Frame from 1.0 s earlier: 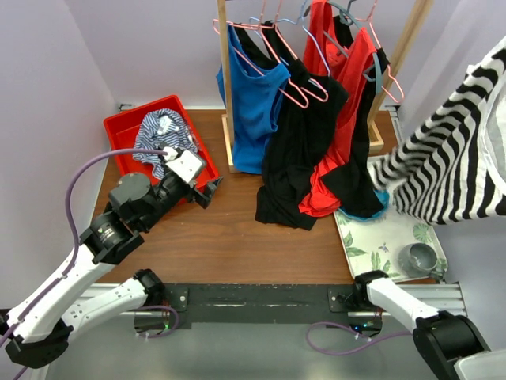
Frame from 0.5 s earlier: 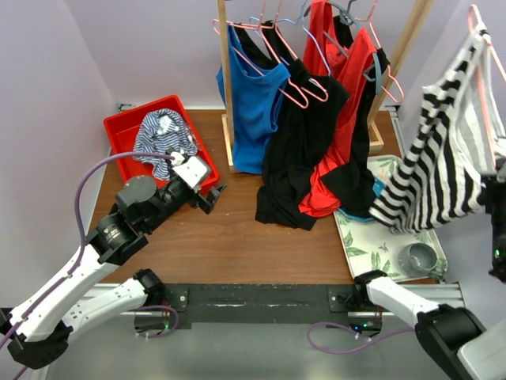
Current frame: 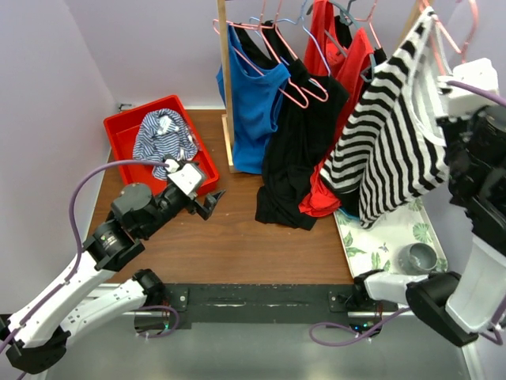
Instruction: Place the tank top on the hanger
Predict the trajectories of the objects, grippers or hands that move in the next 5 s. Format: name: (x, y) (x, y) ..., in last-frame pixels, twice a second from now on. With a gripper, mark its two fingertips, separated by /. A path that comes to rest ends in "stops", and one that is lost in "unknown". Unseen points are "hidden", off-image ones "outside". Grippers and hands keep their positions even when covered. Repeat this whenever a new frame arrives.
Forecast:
black and white striped tank top: (393, 135) (438, 174) (407, 158) (404, 155) (401, 149) (393, 137) (382, 124) (377, 119) (374, 116) stops
pink wire hanger: (449, 54) (494, 95) (428, 84) (434, 86) (429, 81) (416, 62) (399, 45) (388, 37) (379, 34) (370, 35) (369, 37)
robot's left gripper: (200, 163)/(225, 188) (208, 164)/(231, 190) (211, 167)/(233, 194) (212, 169)/(234, 196) stops
robot's right gripper: (481, 121)/(482, 121) outside (453, 129)/(453, 129) (453, 134)/(453, 134) (451, 124)/(452, 124) (433, 94)/(433, 94) (404, 75)/(405, 75) (395, 58)/(395, 58) (394, 56)/(394, 56) (389, 54)/(389, 53) (391, 52)/(395, 50)

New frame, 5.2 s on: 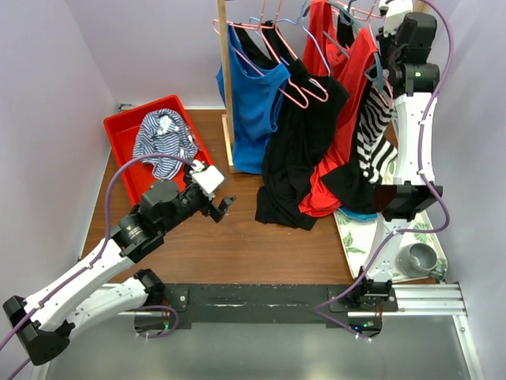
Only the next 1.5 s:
pink wire hanger: (368, 38) (374, 41) (382, 43) (387, 45)
robot's left gripper: (213, 171)/(236, 196) (213, 171)/(235, 196) (209, 158)/(235, 180) (183, 134)/(216, 152)
robot's right gripper: (390, 50)/(396, 48) (382, 52)/(410, 43) (425, 67)/(477, 57) (428, 140)/(481, 145)

